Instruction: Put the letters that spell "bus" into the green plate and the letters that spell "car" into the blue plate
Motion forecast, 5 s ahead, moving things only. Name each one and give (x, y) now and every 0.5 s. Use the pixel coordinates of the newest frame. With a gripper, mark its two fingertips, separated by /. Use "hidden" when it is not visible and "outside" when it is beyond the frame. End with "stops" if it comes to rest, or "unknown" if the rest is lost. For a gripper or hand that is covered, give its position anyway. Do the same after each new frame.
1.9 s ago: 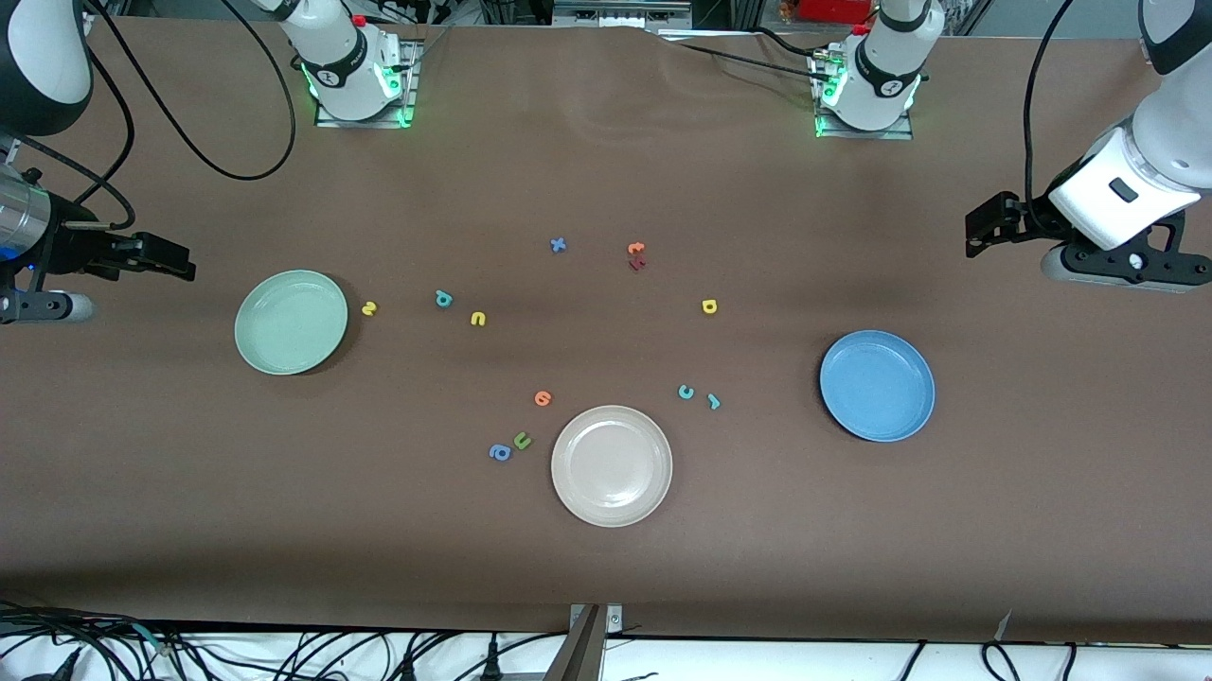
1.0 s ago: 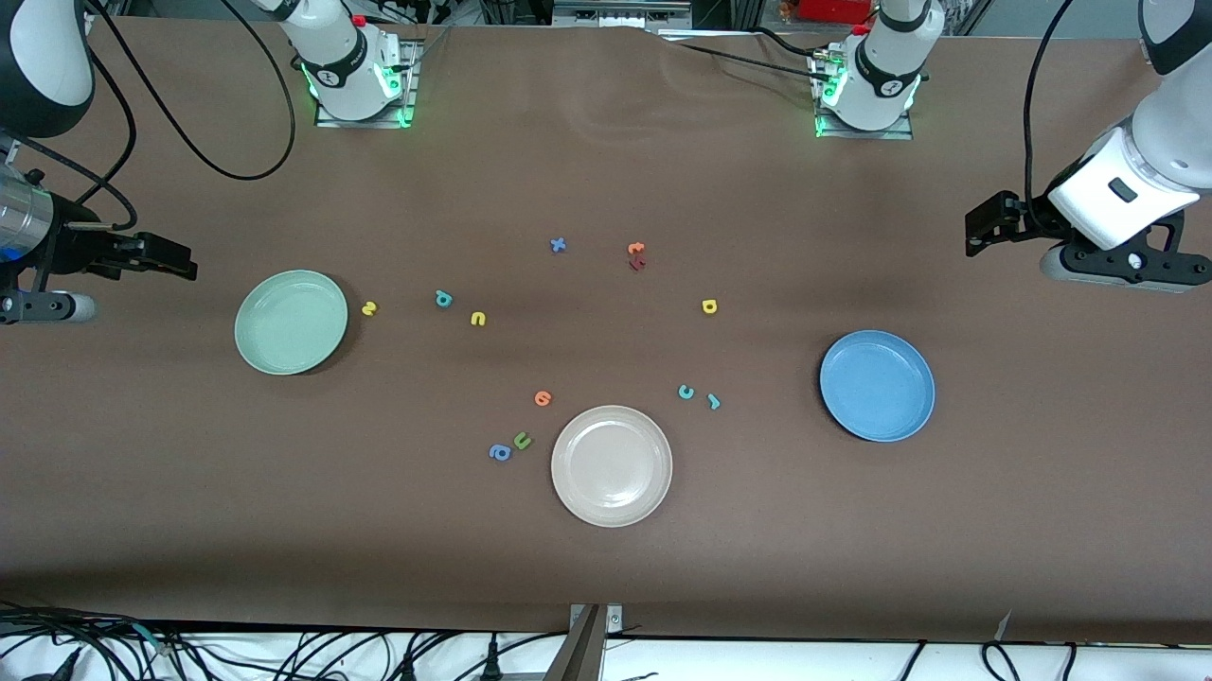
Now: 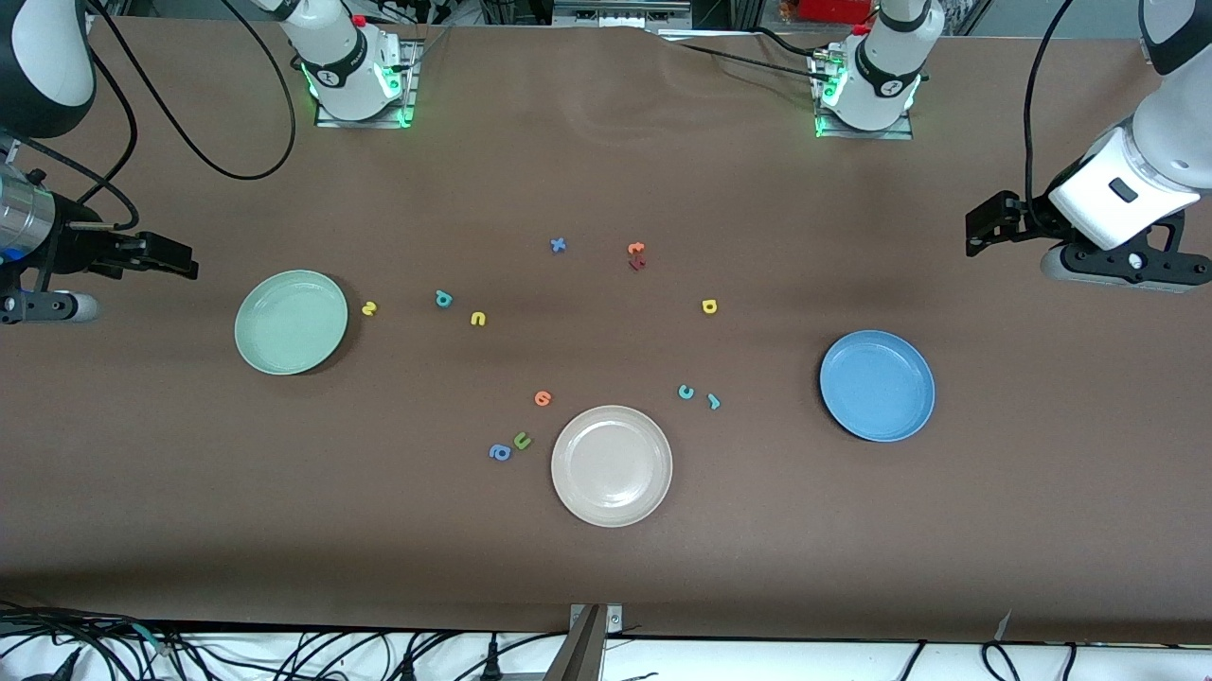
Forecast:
robot's left gripper: (971, 248)/(1046, 256) (971, 248)/(1046, 256) (971, 247)/(1046, 256) (970, 247)/(1046, 256) (970, 247)/(1046, 256) (970, 247)/(1046, 255) (969, 247)/(1045, 255) (889, 277)/(959, 293) (781, 343)/(837, 362) (705, 334)/(755, 350) (698, 308)/(742, 323)
robot's right gripper: (125, 272)/(194, 272) (128, 272)/(196, 272) (128, 272)/(197, 272) (129, 272)/(198, 272) (129, 272)/(198, 272) (129, 272)/(198, 272) (132, 272)/(201, 272) (220, 267)/(286, 277) (331, 282)/(386, 301) (382, 284)/(427, 301) (411, 290)/(452, 308)

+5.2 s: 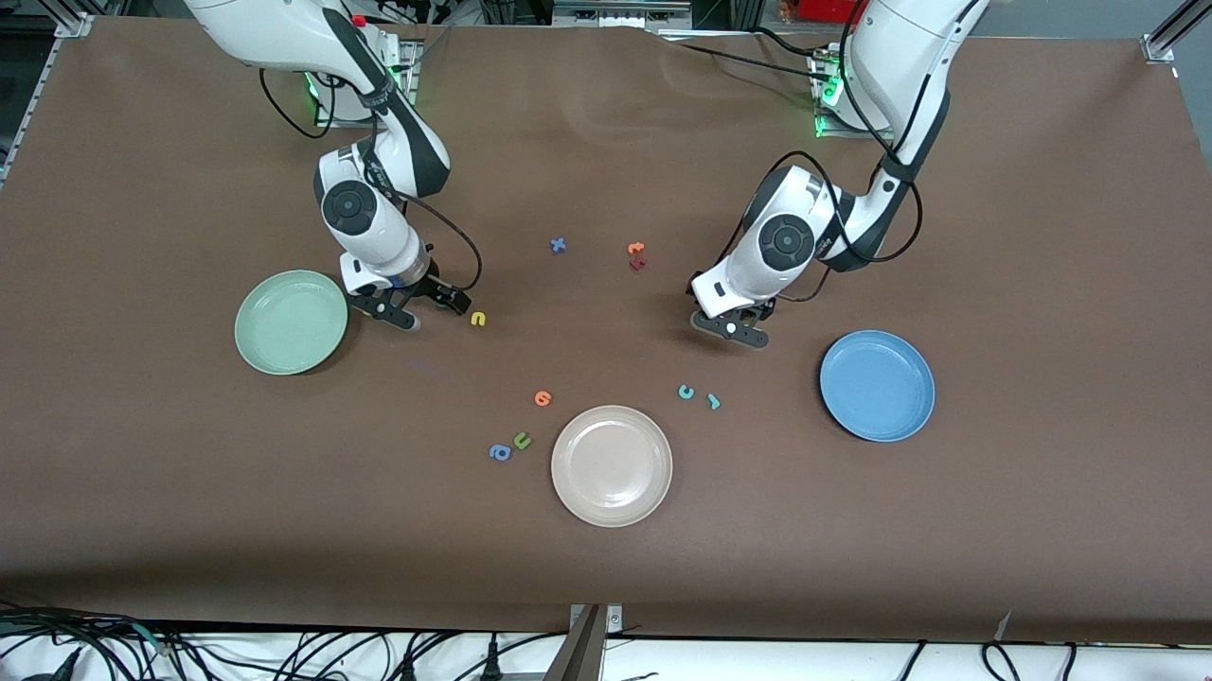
teal letter b: (443, 297) (443, 297) (443, 297) hidden hidden hidden hidden hidden hidden (275, 305) (275, 305)
robot's left gripper: (698, 299)/(738, 313) (697, 293)/(732, 306) (695, 293)/(723, 303) (695, 297)/(718, 306) (695, 301)/(711, 307) (716, 325)/(732, 330) (829, 371)/(846, 378) (831, 365)/(870, 384) (734, 359)/(778, 384) (690, 370)/(723, 402) (698, 381)/(727, 415)
robot's right gripper: (420, 293)/(460, 310) (428, 296)/(457, 310) (433, 299)/(453, 308) (437, 301)/(448, 306) (423, 295)/(435, 300) (304, 299)/(319, 301) (266, 314)/(282, 314) (261, 312)/(309, 315) (366, 293)/(413, 309) (443, 299)/(484, 319) (462, 303)/(493, 317)

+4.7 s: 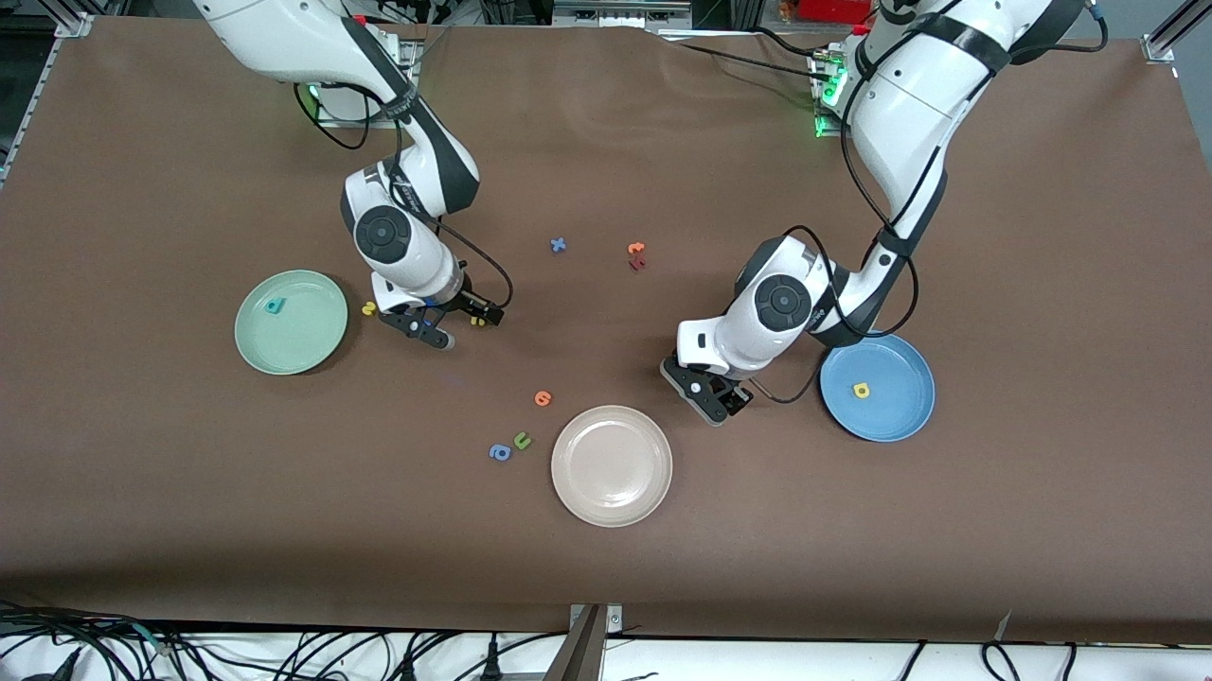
yellow letter u: (477, 318) (477, 318) (476, 318) (475, 318) (466, 318) (377, 312) (290, 307) (291, 311) hidden hidden hidden
robot's left gripper: (682, 372)/(713, 404) (700, 382)/(726, 414) (704, 392)/(715, 407) (719, 400)/(729, 413) (810, 405)/(822, 419) (880, 392)/(901, 417) (798, 366)/(837, 404) (691, 341)/(736, 368) (670, 371)/(711, 393) (669, 381)/(702, 400) (680, 394)/(692, 401)
robot's right gripper: (452, 300)/(492, 319) (463, 306)/(494, 318) (469, 310)/(488, 317) (473, 312)/(484, 316) (468, 310)/(479, 314) (358, 305)/(372, 308) (282, 297)/(296, 298) (268, 298)/(309, 305) (335, 293)/(378, 316) (351, 299)/(388, 323) (357, 298)/(389, 321)

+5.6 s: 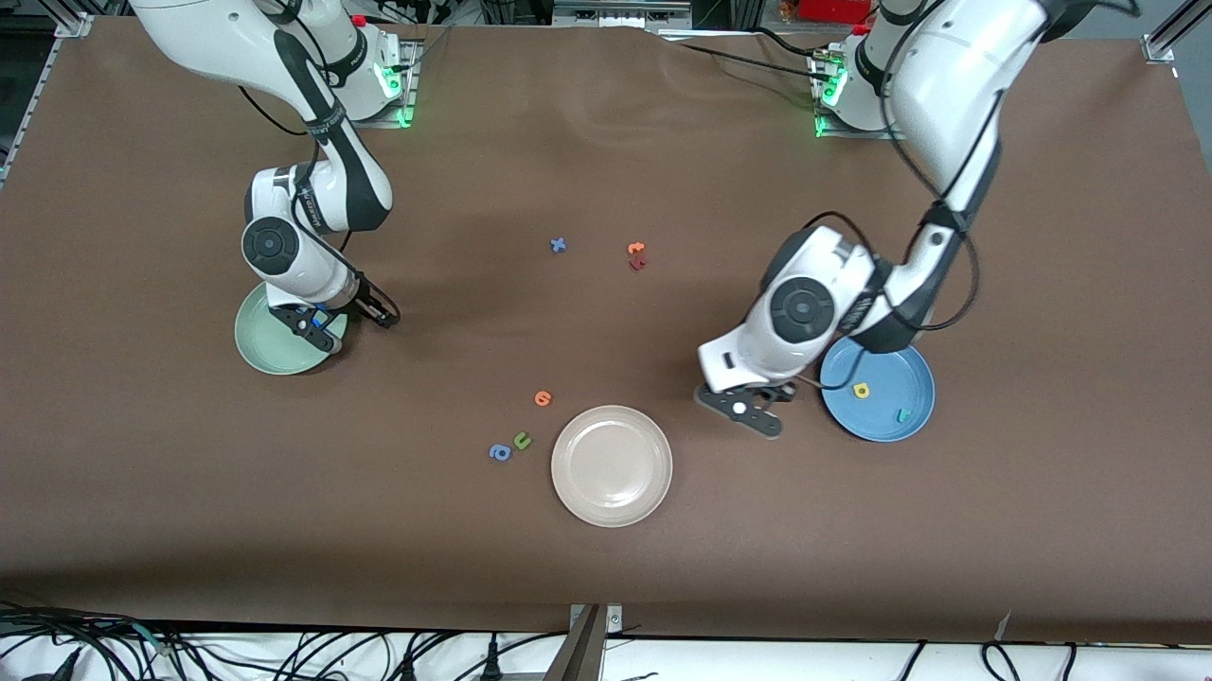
robot's left gripper: (733, 383)/(747, 390) (861, 396)/(873, 406) (889, 375)/(912, 400) (885, 343)/(928, 382) (893, 265)/(955, 298) (926, 223)/(995, 251) (963, 253)/(1036, 272) (964, 232)/(1037, 248) stops
robot's right gripper: (362, 301)/(387, 319) (366, 305)/(385, 319) (369, 308)/(383, 318) (375, 310)/(384, 316) (352, 291)/(362, 297) (283, 290)/(293, 294) (285, 292)/(311, 302) (219, 278)/(274, 296) (151, 246)/(220, 259) (140, 245)/(211, 255) (136, 250)/(207, 257)

